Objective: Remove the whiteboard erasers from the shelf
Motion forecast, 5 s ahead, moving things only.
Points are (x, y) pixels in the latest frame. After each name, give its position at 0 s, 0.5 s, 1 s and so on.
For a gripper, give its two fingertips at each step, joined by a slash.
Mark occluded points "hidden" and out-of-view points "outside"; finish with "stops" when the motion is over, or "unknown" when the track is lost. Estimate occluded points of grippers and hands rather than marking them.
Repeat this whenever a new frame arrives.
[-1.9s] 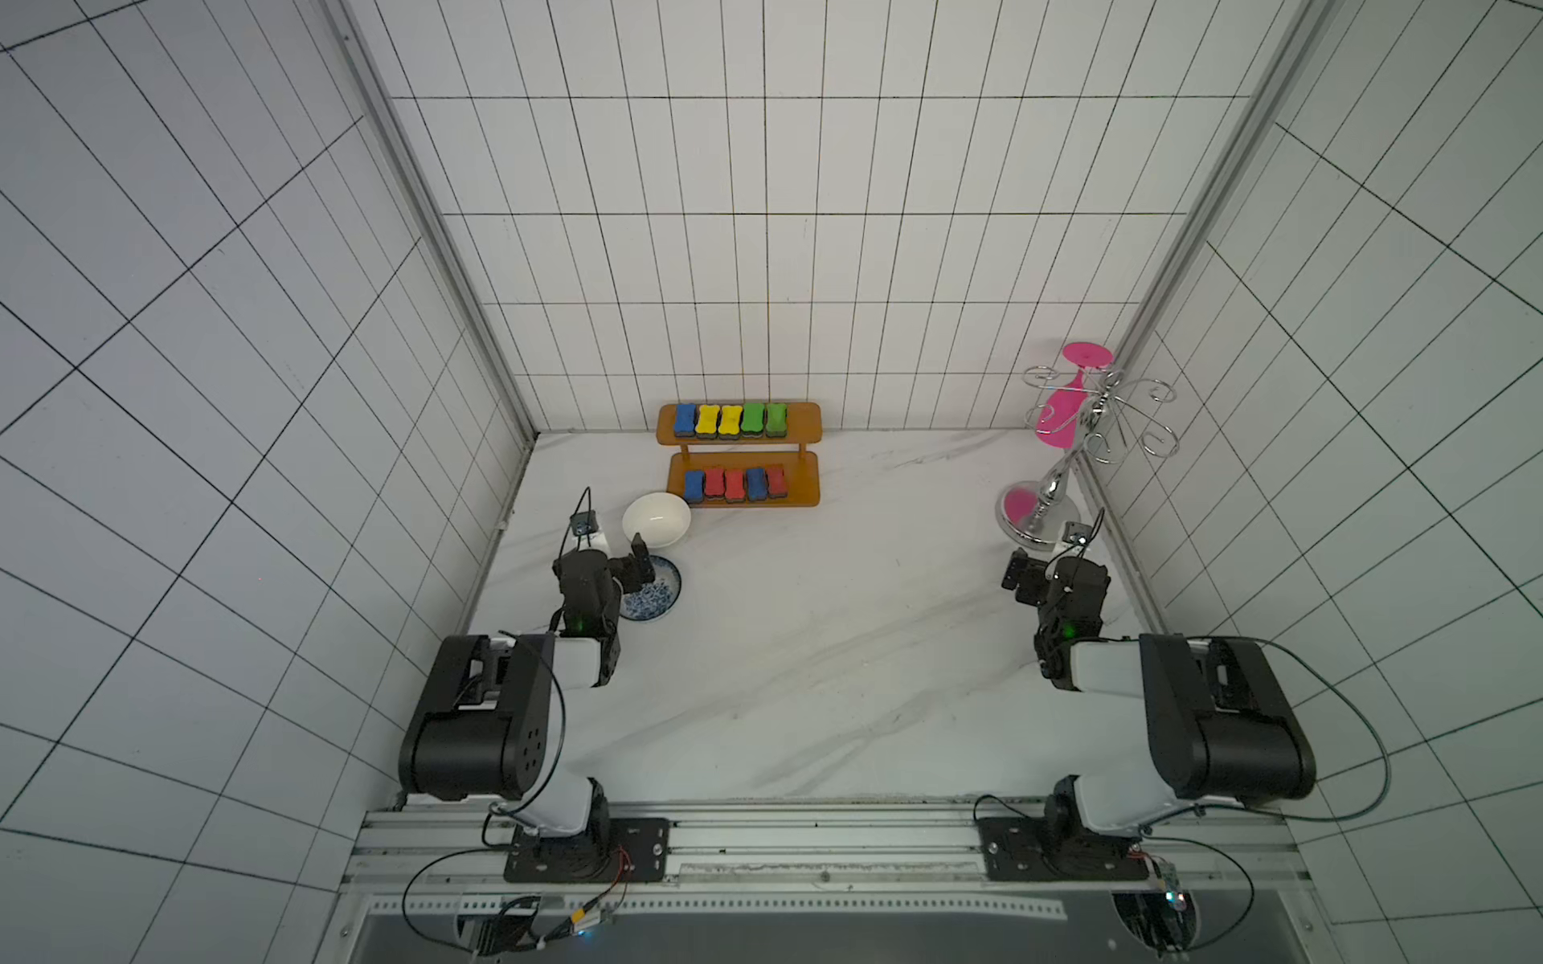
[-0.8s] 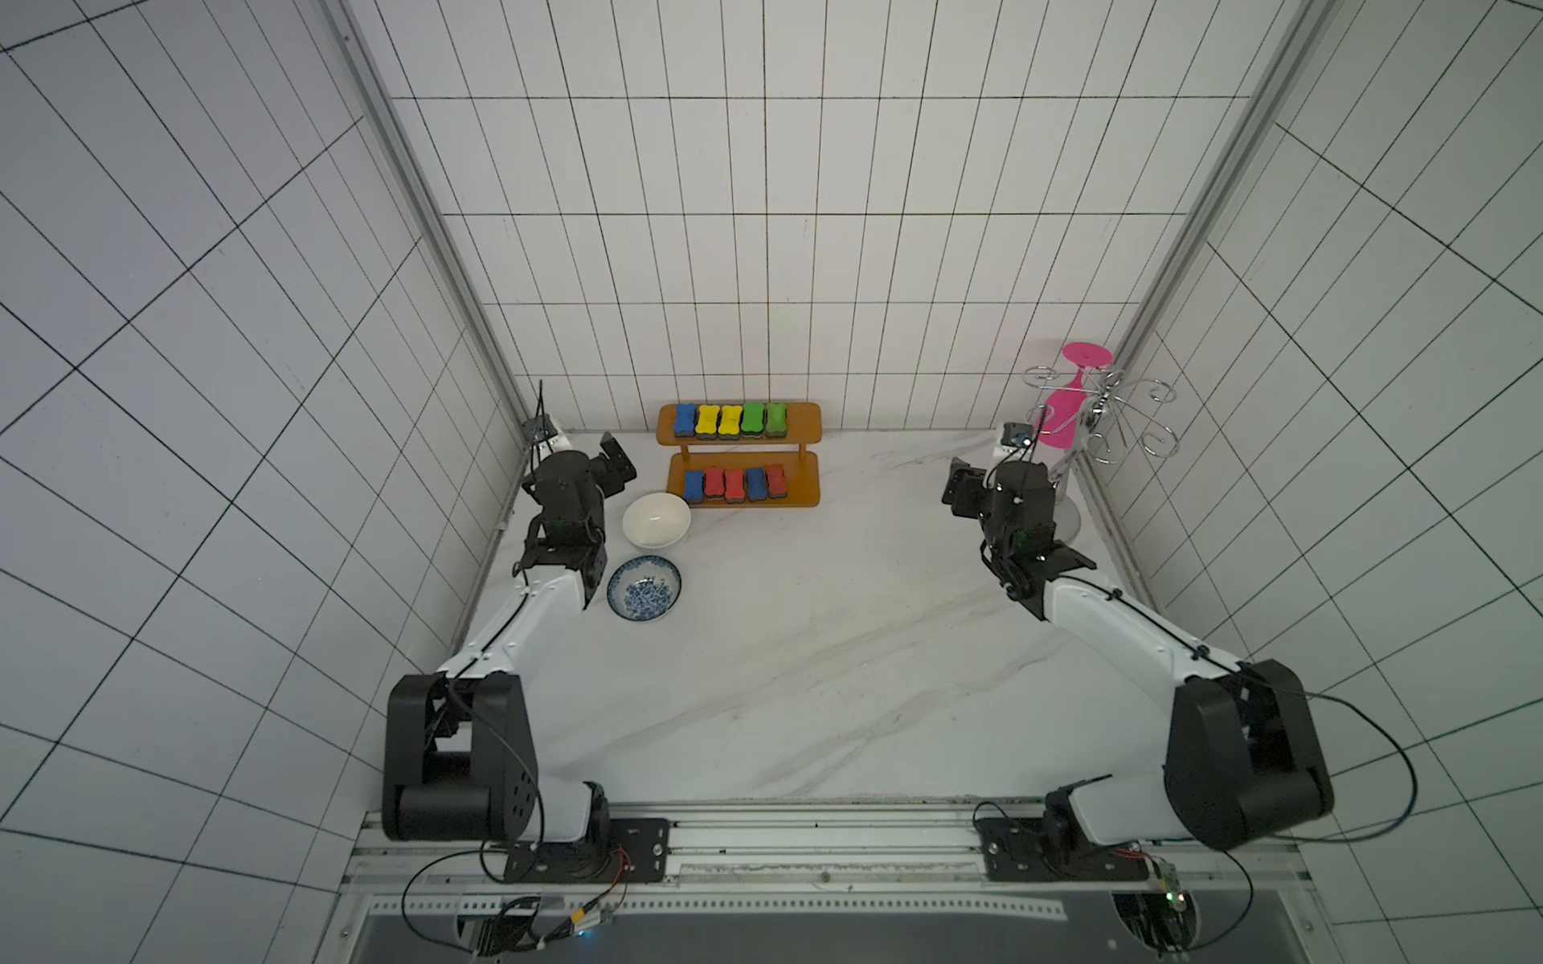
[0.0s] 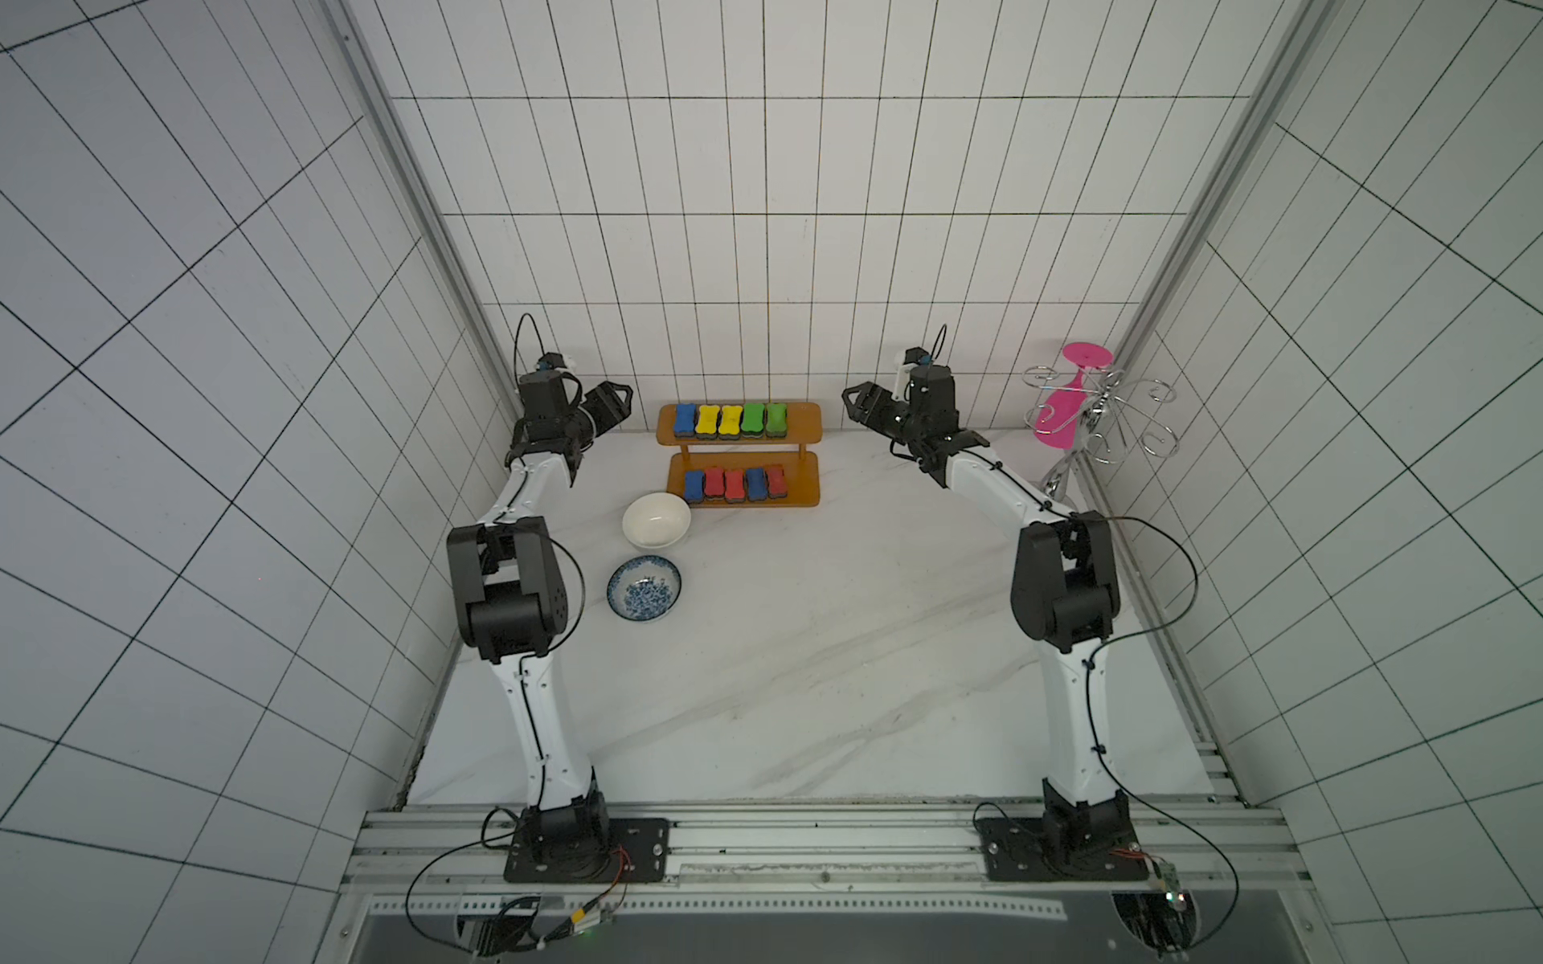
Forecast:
two-tier wooden shelf: (740, 455) (740, 455) (746, 457) (760, 461) (774, 465) (803, 494) (822, 509) stops
light green eraser: (776, 419) (776, 419) (782, 421) (796, 426) (810, 431) (843, 457) (863, 472) stops
green eraser: (752, 417) (752, 417) (758, 419) (772, 424) (786, 429) (817, 457) (838, 472) stops
yellow eraser: (730, 419) (730, 419) (736, 421) (749, 426) (762, 431) (793, 459) (814, 474) stops
yellow eraser: (706, 419) (706, 419) (712, 421) (726, 426) (740, 431) (769, 459) (790, 474) stops
blue eraser: (685, 419) (685, 419) (690, 421) (704, 425) (718, 429) (746, 458) (766, 474) stops
blue eraser: (694, 487) (694, 487) (699, 488) (711, 492) (723, 496) (751, 527) (768, 543) stops
red eraser: (714, 482) (714, 482) (719, 484) (732, 489) (745, 494) (773, 523) (789, 538) stops
red eraser: (733, 487) (733, 487) (738, 488) (751, 492) (764, 496) (795, 526) (813, 540) stops
blue eraser: (755, 484) (755, 484) (760, 486) (773, 491) (786, 496) (817, 524) (835, 538) stops
red eraser: (776, 482) (776, 482) (781, 484) (795, 489) (808, 494) (837, 520) (856, 533) stops
robot's left gripper: (609, 405)/(633, 390) (651, 422)/(666, 407) (664, 418)/(675, 407) (674, 421)/(679, 416) (704, 432)/(710, 426) (738, 464)/(744, 458) (731, 476)/(744, 469) (696, 465)/(726, 456) (697, 490)/(757, 490) (678, 502)/(739, 498) (677, 505)/(738, 499)
robot's right gripper: (846, 390)/(872, 403) (826, 400)/(844, 415) (814, 402)/(829, 417) (806, 410)/(815, 419) (841, 426)/(847, 433) (885, 452)/(893, 458) (894, 460)/(902, 466) (926, 454)/(943, 462) (886, 454)/(913, 457) (870, 458)/(900, 458) (859, 460)/(887, 459)

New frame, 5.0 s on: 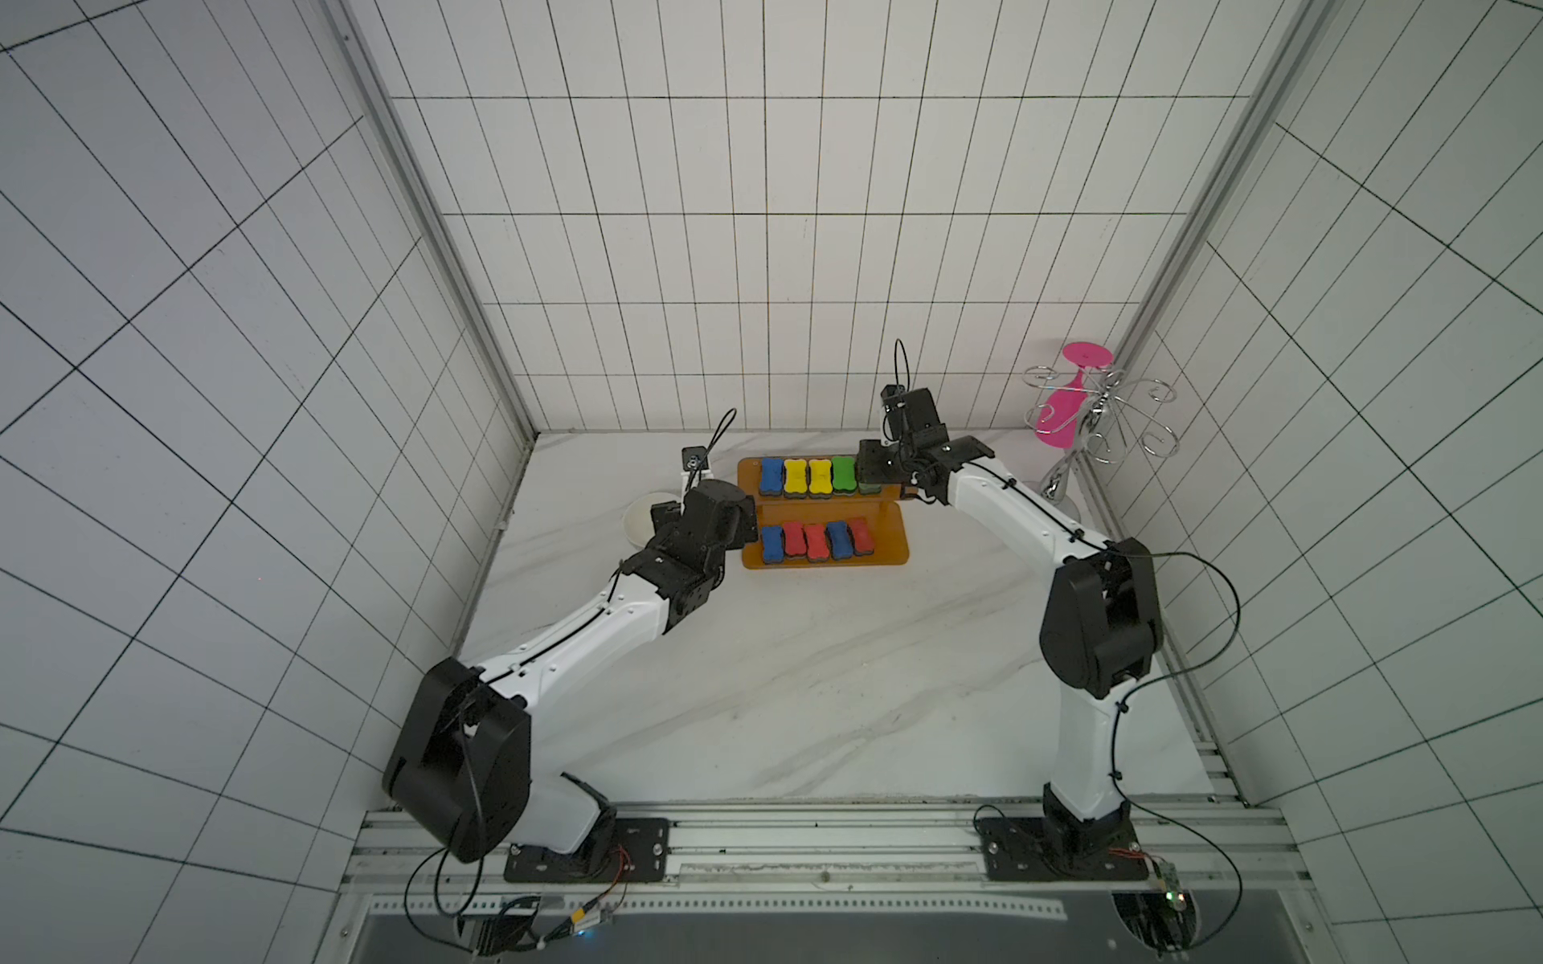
light green eraser: (868, 475) (872, 477) (874, 477) (875, 477) (875, 477) (890, 500) (895, 620) (899, 707) (907, 726) stops
robot's left gripper: (677, 505)/(738, 499) (680, 506)/(741, 499) (686, 509)/(747, 503) (684, 511)/(745, 503) (683, 512)/(745, 504) (683, 520)/(745, 513) (681, 530)/(744, 522) (681, 540)/(744, 533) (682, 541)/(745, 535) (683, 542)/(746, 535) (695, 527)/(757, 520)
robot's right gripper: (859, 460)/(887, 459) (870, 460)/(897, 459) (871, 451)/(904, 454) (866, 467)/(900, 470) (864, 470)/(893, 473) (878, 475)/(896, 477) (888, 634)/(907, 634) (890, 702)/(909, 703) (897, 723)/(922, 724) (904, 725)/(935, 725) (894, 669)/(926, 668)

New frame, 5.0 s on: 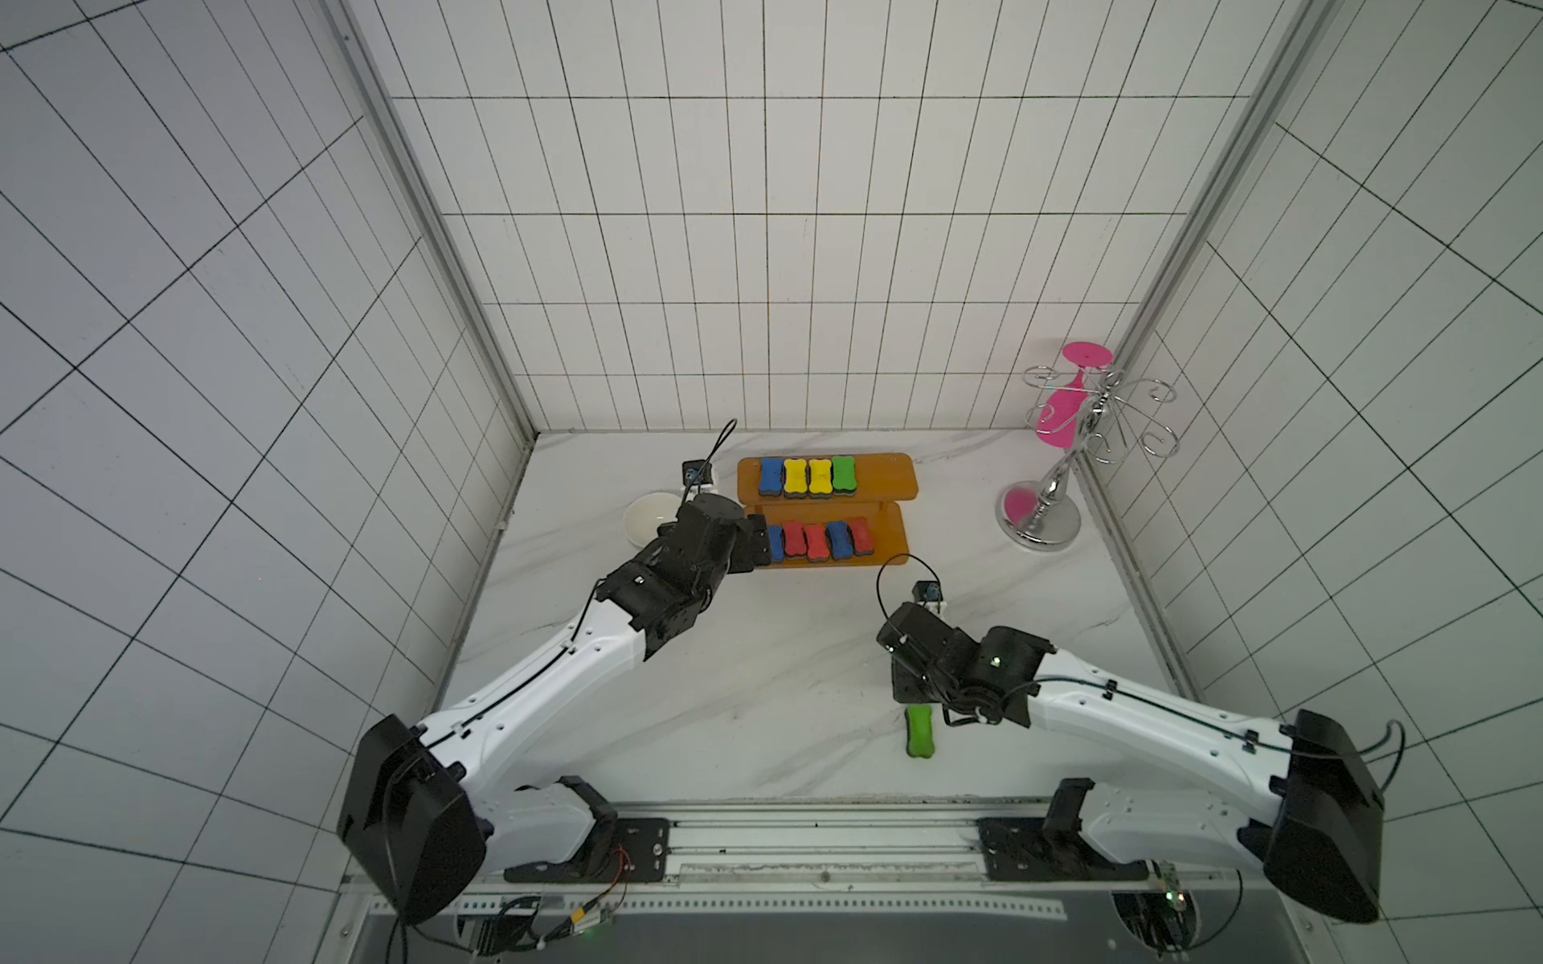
robot's right gripper: (895, 670)/(928, 669) (912, 718)/(952, 718) (895, 715)/(931, 715) (904, 709)/(940, 709) (892, 540)/(924, 543) (856, 456)/(887, 458) (850, 458)/(880, 458) (864, 454)/(895, 453) (848, 444)/(883, 452) (841, 455)/(874, 462) (843, 458)/(876, 464)

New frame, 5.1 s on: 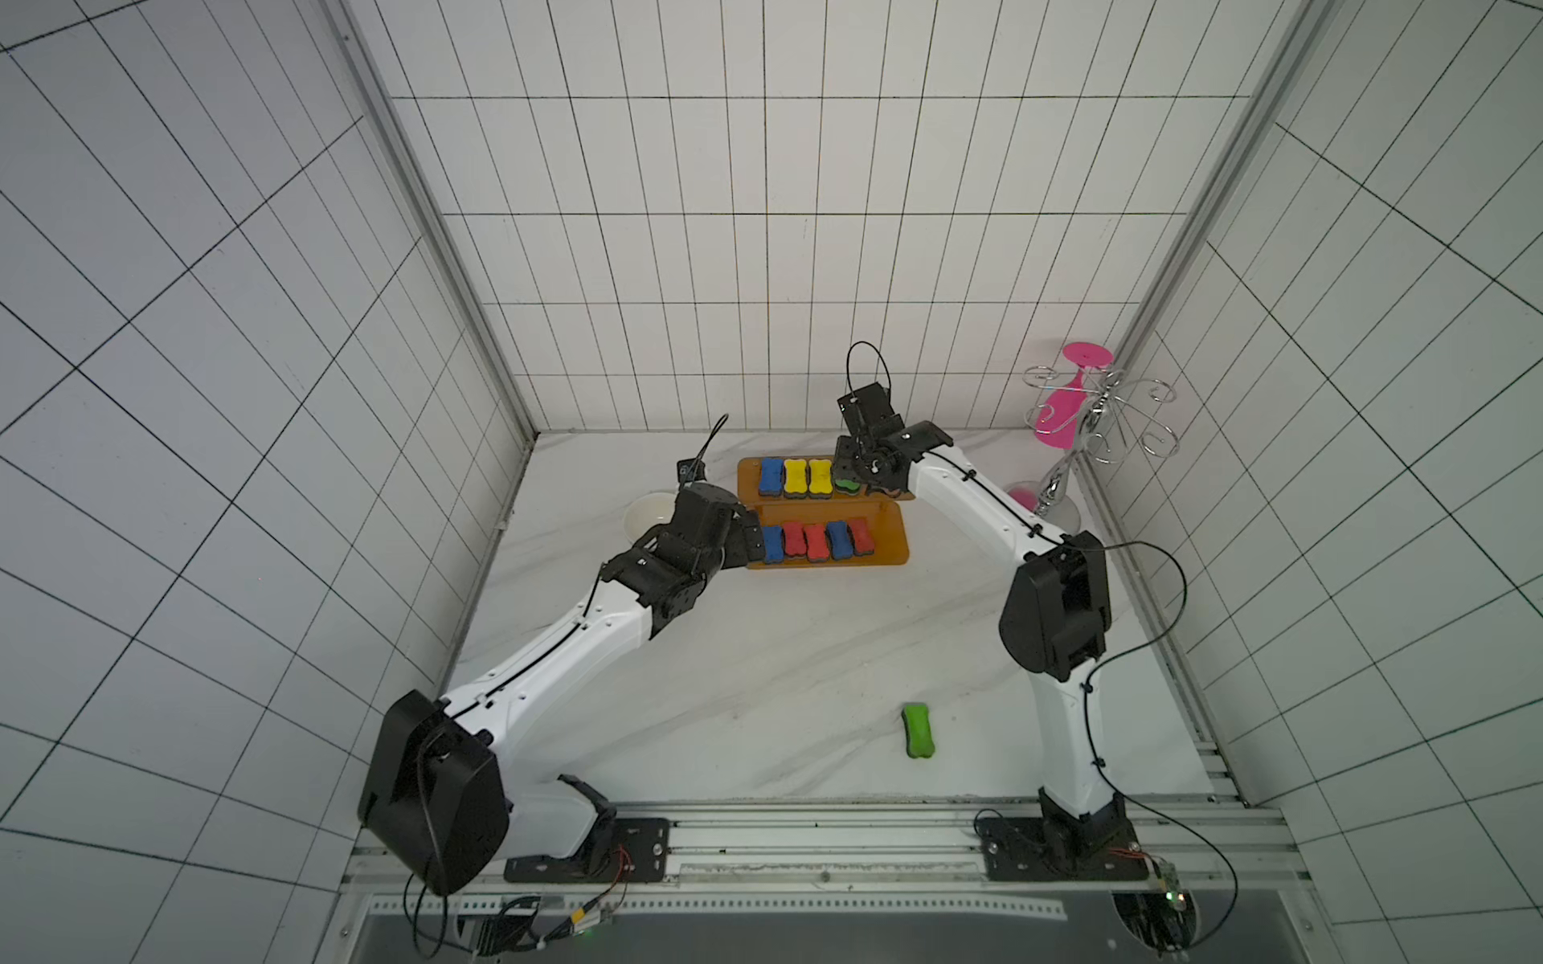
green eraser: (846, 472) (849, 475) (851, 480) (868, 521) (876, 664) (882, 722) (885, 726) stops
robot's left gripper: (693, 532)/(753, 522) (693, 533)/(753, 523) (692, 533)/(751, 522) (682, 536)/(743, 525) (685, 557)/(745, 548) (684, 561)/(744, 552) (684, 562)/(743, 553) (684, 562)/(743, 554) (684, 562)/(743, 553) (690, 551)/(747, 541) (697, 532)/(752, 522)
robot's right gripper: (845, 459)/(877, 465) (845, 463)/(878, 470) (852, 467)/(873, 472) (861, 484)/(881, 486) (863, 680)/(883, 677) (869, 706)/(889, 704) (870, 715)/(890, 713) (874, 721)/(901, 717) (877, 715)/(907, 710) (861, 606)/(888, 605) (833, 464)/(868, 466)

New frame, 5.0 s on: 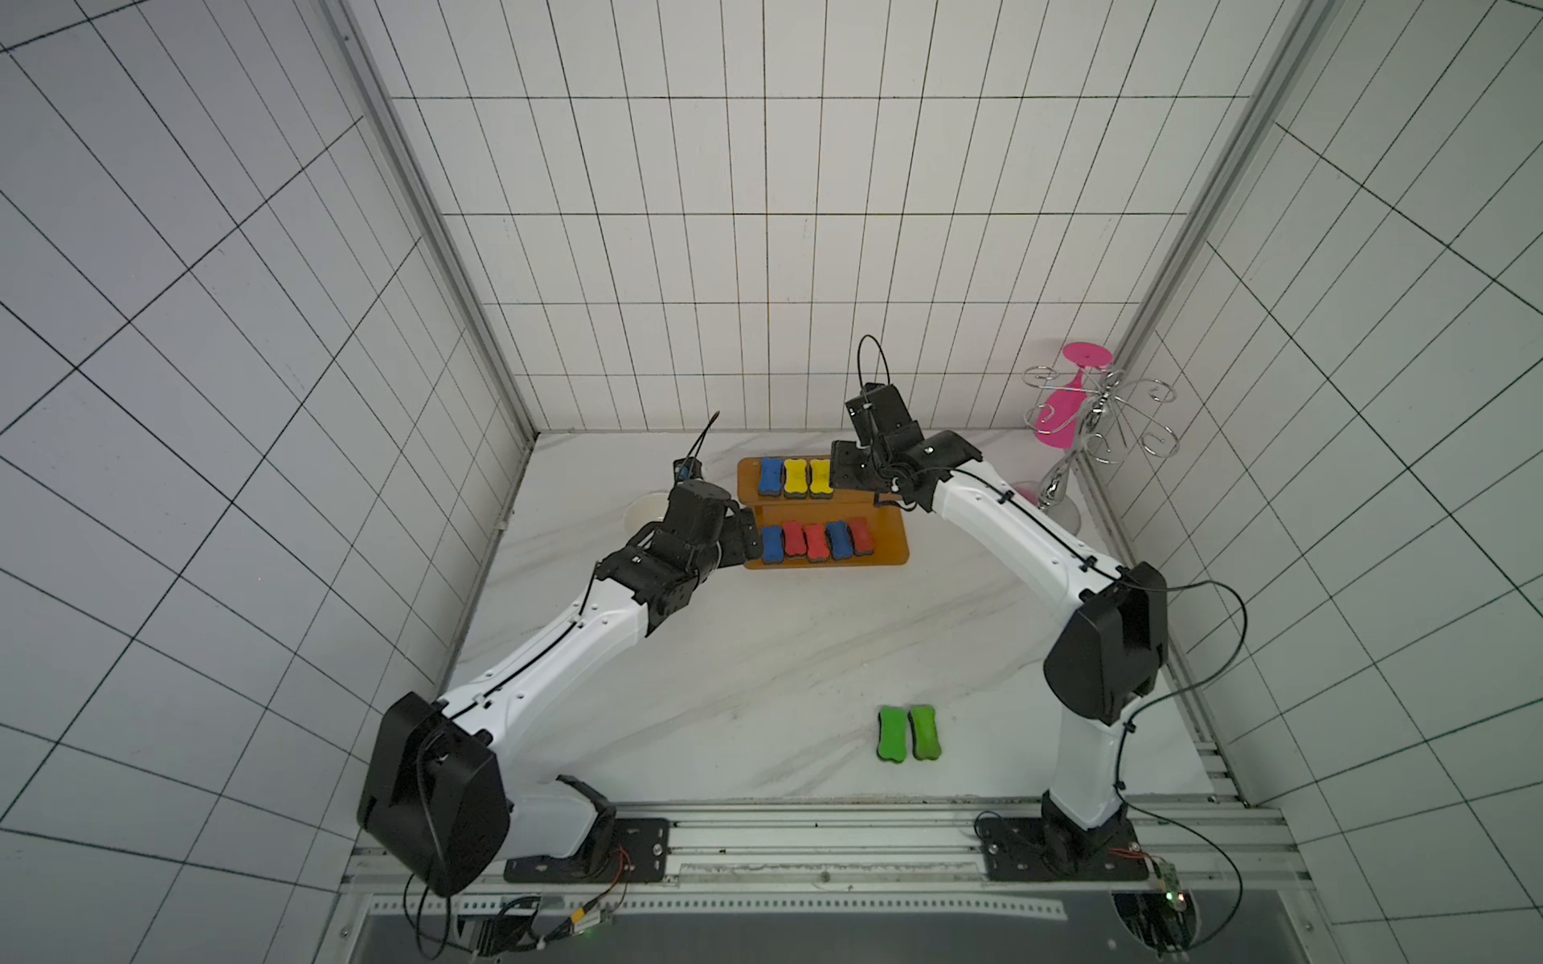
yellow eraser: (820, 477) (820, 477) (820, 477) (822, 477) (827, 477) (832, 477) hidden hidden hidden hidden (862, 724)
robot's left gripper: (697, 532)/(752, 522) (697, 534)/(751, 522) (695, 539)/(750, 528) (695, 540)/(750, 528) (694, 541)/(749, 529) (693, 541)/(748, 529) (678, 553)/(734, 541) (670, 565)/(727, 554) stops
robot's right gripper: (833, 464)/(868, 466) (819, 462)/(855, 462) (814, 469)/(848, 468) (817, 470)/(849, 469) (824, 470)/(856, 471) (838, 472)/(854, 473) (848, 553)/(865, 554) (837, 686)/(853, 688) (845, 712)/(861, 716) (852, 719)/(874, 725) (858, 719)/(884, 723)

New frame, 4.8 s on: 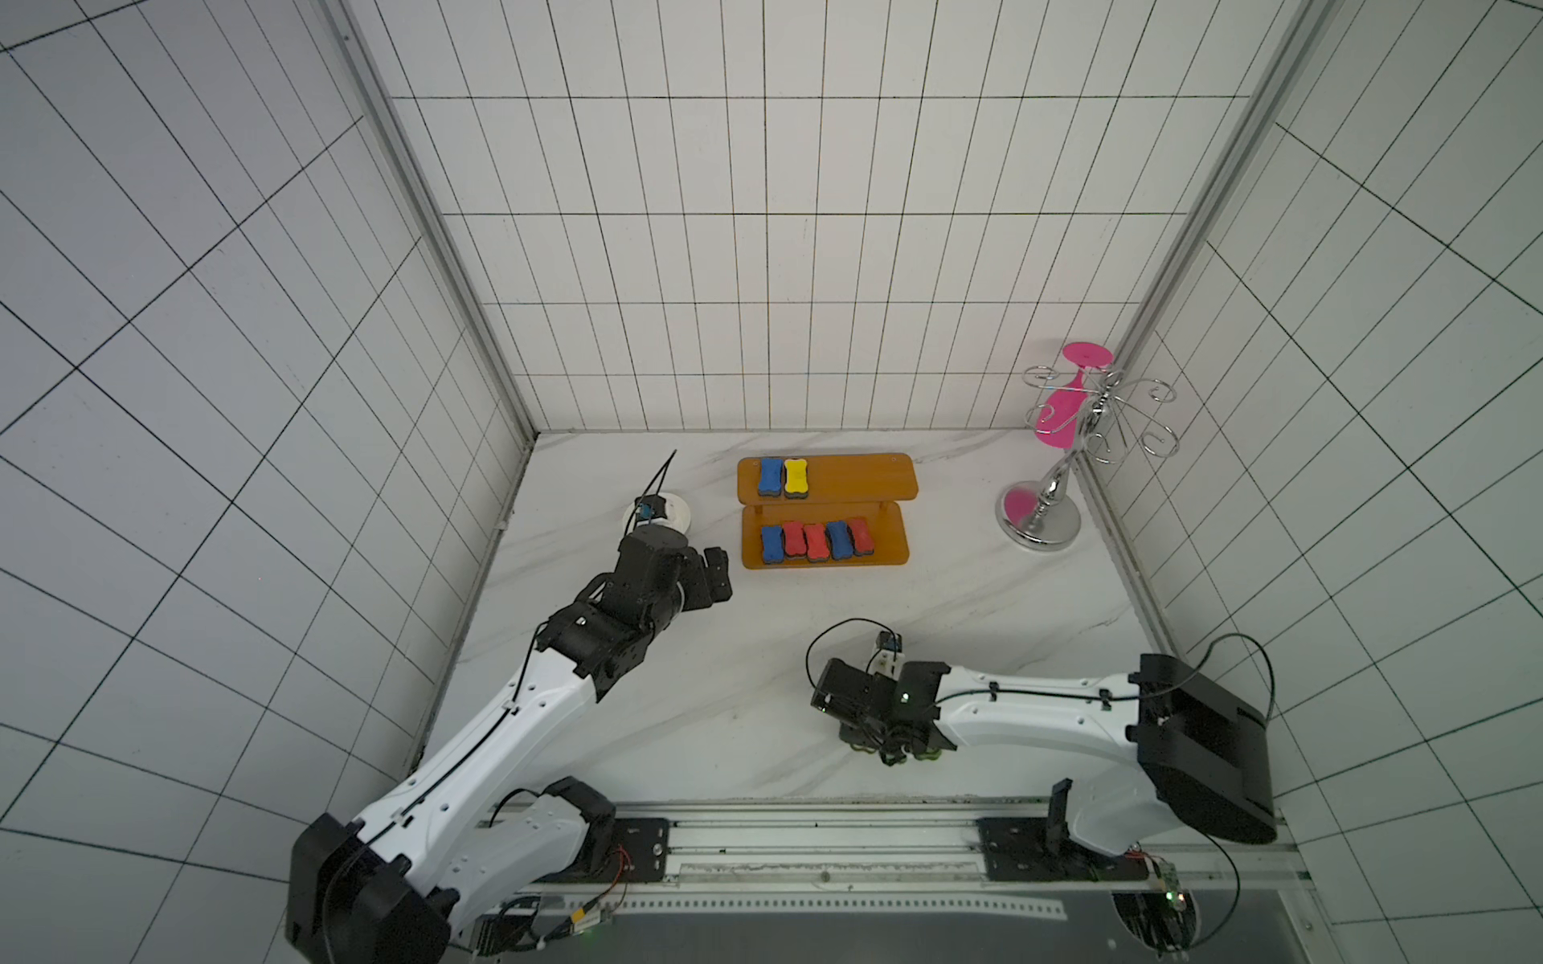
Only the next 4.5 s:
robot's left gripper: (666, 568)/(724, 557) (667, 566)/(725, 555) (676, 538)/(731, 524) (671, 538)/(726, 523) stops
robot's right gripper: (854, 721)/(880, 726) (857, 702)/(885, 705) (858, 555)/(883, 558) (806, 450)/(840, 451) (791, 456)/(825, 455) (788, 462)/(821, 460) (800, 462)/(834, 458) (796, 449)/(834, 452) (795, 462)/(833, 465) (795, 463)/(831, 466)

